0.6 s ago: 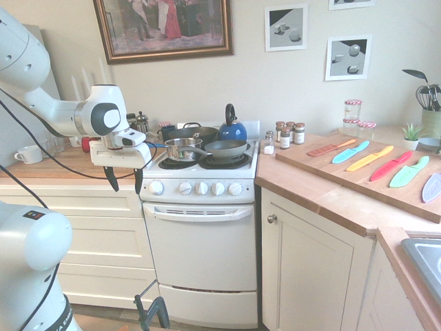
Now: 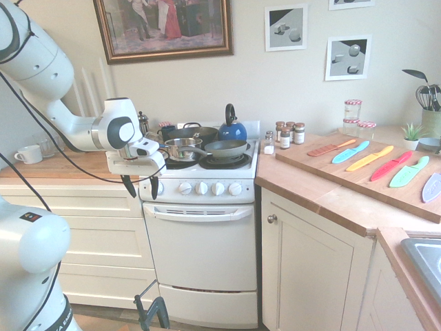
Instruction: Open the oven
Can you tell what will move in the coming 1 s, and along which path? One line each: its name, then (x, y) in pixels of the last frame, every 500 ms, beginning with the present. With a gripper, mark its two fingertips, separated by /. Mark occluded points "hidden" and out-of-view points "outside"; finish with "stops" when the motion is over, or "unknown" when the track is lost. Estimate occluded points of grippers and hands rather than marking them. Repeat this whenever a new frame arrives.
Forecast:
white robot gripper with black fingers: (134, 197)/(154, 199) (157, 209)/(175, 211) (164, 210)/(181, 213)

